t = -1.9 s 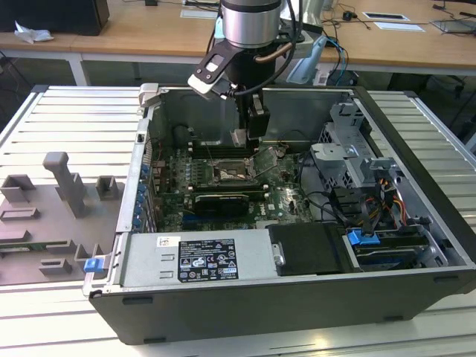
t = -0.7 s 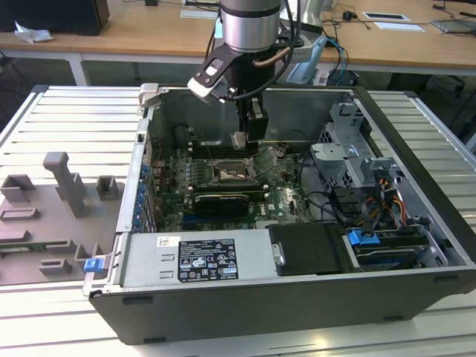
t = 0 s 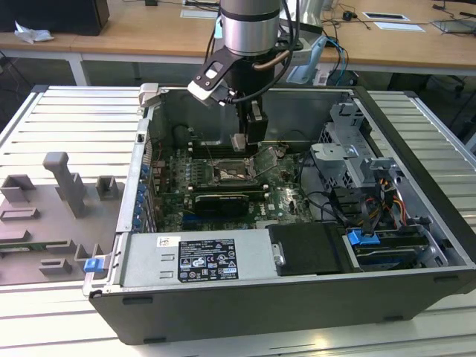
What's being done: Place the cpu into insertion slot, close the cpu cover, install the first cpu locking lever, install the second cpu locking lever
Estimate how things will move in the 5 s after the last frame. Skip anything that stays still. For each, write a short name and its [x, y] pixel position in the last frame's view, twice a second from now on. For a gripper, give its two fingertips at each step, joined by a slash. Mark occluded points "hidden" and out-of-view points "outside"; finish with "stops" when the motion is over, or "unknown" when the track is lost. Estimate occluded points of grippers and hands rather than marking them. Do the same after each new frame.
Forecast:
silver square CPU: [243, 142] [243, 145] [242, 146] [242, 147] [242, 149] [242, 149] [242, 150] [241, 150] [241, 151] stops
gripper: [250, 154]/[245, 137] [250, 155]/[245, 139] [250, 158]/[245, 141] [249, 159]/[244, 143] [249, 160]/[244, 144] [249, 160]/[244, 144] [249, 161]/[244, 145] [248, 162]/[244, 146] [248, 163]/[243, 147] stops

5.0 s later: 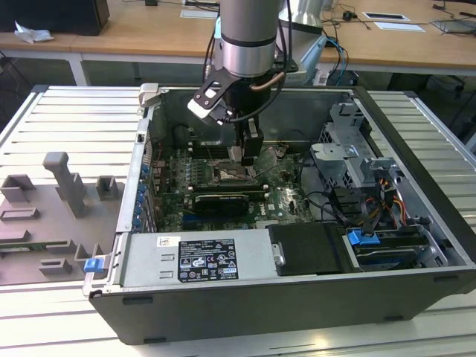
silver square CPU: [240, 154] [240, 155] [240, 155] [239, 156] [239, 158] [239, 159] [238, 160] [236, 161] [233, 162] [231, 164] [231, 165]
gripper: [247, 166]/[242, 150] [246, 167]/[242, 150] [246, 167]/[242, 151] [246, 168]/[242, 152] [246, 170]/[242, 153] [245, 172]/[241, 156] [244, 172]/[240, 156] [241, 173]/[237, 157] [238, 173]/[235, 157] [234, 175]/[231, 160] [233, 176]/[231, 161]

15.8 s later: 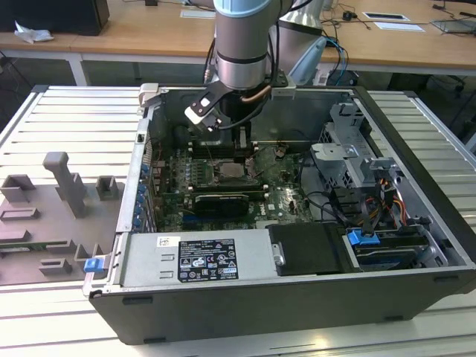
gripper: [239, 163]/[239, 163] [240, 162]/[240, 161] [242, 161]/[242, 161] [243, 160]/[243, 160] [245, 160]/[245, 159] [246, 156]/[246, 156] [248, 153]/[247, 153] [251, 153]/[251, 152] [258, 153]/[258, 152] [263, 152]/[263, 152] [269, 152]/[269, 152]

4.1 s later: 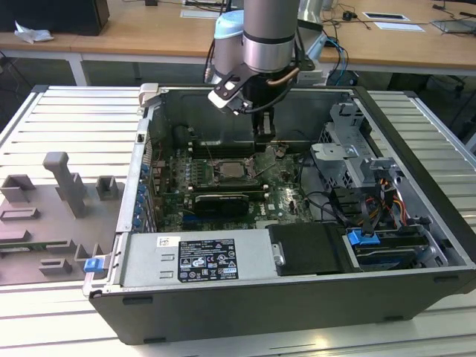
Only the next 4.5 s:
gripper: [259, 153]/[259, 152] [264, 152]/[264, 152] [271, 152]/[271, 152] [276, 152]/[276, 152] [279, 153]/[279, 153] [279, 153]/[279, 153] [281, 154]/[281, 153] [282, 155]/[282, 155] [281, 156]/[281, 156] [278, 157]/[278, 156]

